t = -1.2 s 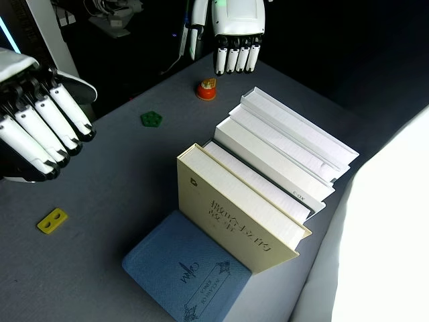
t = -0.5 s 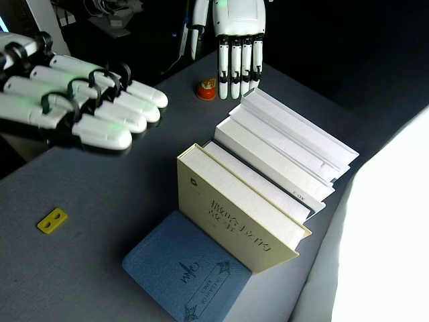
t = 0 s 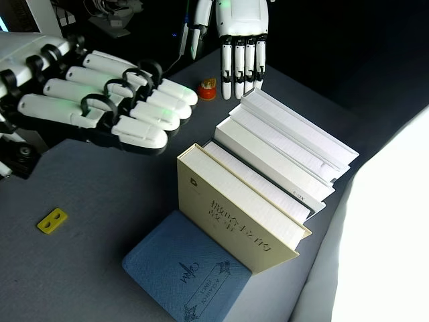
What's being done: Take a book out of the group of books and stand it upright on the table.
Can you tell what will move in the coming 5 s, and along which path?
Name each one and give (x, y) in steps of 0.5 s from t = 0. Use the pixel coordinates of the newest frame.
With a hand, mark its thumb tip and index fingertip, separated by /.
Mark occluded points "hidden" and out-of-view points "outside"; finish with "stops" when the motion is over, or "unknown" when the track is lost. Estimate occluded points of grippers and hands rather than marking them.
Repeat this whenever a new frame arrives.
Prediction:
black hardcover book: (244, 202) (244, 202) (244, 202) (242, 199) (232, 189) (214, 172) (199, 159) (188, 156) (191, 166) (195, 175) (197, 183)
left robot hand: (139, 87)/(194, 100) (175, 100)/(221, 135) (188, 103)/(228, 142) (182, 102)/(221, 145) (160, 91)/(197, 135) (126, 86)/(166, 123) (113, 84)/(151, 119) (117, 109)/(143, 131) (116, 112)/(139, 136) (114, 114)/(135, 141) (112, 111)/(133, 140)

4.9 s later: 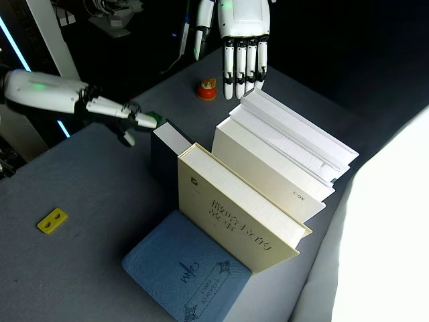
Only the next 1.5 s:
left robot hand: (113, 117)/(131, 144) (110, 90)/(138, 123) (95, 102)/(132, 125) (77, 110)/(88, 138)
right robot hand: (197, 59)/(228, 99) (197, 58)/(228, 99) (201, 60)/(230, 96) (202, 60)/(229, 82)

